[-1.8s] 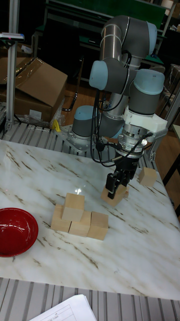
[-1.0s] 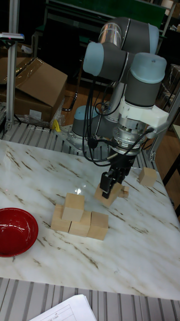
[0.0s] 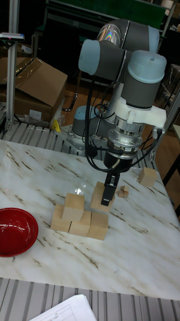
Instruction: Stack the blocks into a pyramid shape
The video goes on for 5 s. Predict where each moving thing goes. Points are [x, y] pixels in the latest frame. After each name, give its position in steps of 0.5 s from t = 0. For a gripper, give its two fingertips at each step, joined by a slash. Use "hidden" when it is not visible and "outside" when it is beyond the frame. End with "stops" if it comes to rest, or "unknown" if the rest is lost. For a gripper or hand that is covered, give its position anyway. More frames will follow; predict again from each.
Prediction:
large wooden cube: [103, 197] [101, 199] [98, 201] [96, 202] [95, 203] [94, 205] [93, 207] [92, 210] [91, 210] stops
black two-finger gripper: [105, 205]/[107, 193] [102, 207]/[104, 195] [100, 209]/[102, 197] [99, 210]/[100, 198] [97, 211]/[99, 199] [96, 213]/[98, 201] [95, 216]/[97, 203] [95, 218]/[96, 206] [94, 218]/[95, 206] stops

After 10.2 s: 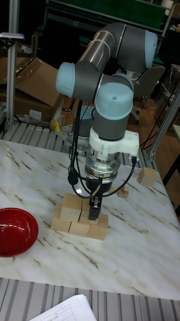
black two-finger gripper: [92, 219]/[94, 207] [92, 220]/[94, 204] [92, 221]/[94, 202] [88, 218]/[90, 199] [84, 215]/[86, 196] [81, 214]/[84, 196] [80, 214]/[82, 198] [78, 214]/[81, 199] [78, 214]/[81, 200] [79, 215]/[81, 202] [80, 215]/[82, 203]

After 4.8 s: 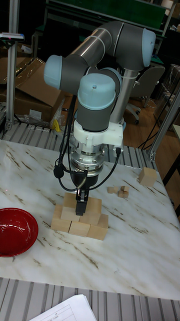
black two-finger gripper: [79, 215]/[82, 203] [80, 215]/[83, 203] [81, 216]/[84, 203] [83, 216]/[85, 201] [85, 217]/[87, 198] [97, 217]/[99, 198] [109, 217]/[110, 198] [121, 217]/[122, 199] [123, 216]/[126, 203] [126, 215]/[130, 208] [126, 219]/[129, 215]

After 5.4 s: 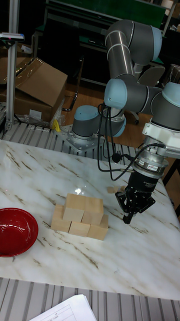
black two-finger gripper: [126, 222]/[128, 223] [129, 224]/[131, 225] [138, 216]/[140, 216] [149, 205]/[151, 206] [160, 195]/[163, 195] [162, 188]/[164, 189] [160, 184]/[162, 185] [156, 184]/[158, 184] [155, 183]/[157, 184] [156, 183]/[159, 183] [157, 182]/[160, 183]

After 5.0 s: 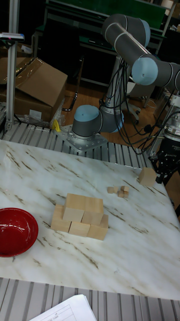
black two-finger gripper: [157, 182]/[160, 183] [160, 178]/[162, 178] [163, 172]/[165, 173] [163, 169]/[165, 170] [162, 168]/[164, 169] [161, 167]/[163, 168] [159, 169]/[161, 169] [157, 171]/[159, 171] [156, 171]/[158, 171] [155, 170]/[157, 170] [155, 168]/[157, 169]

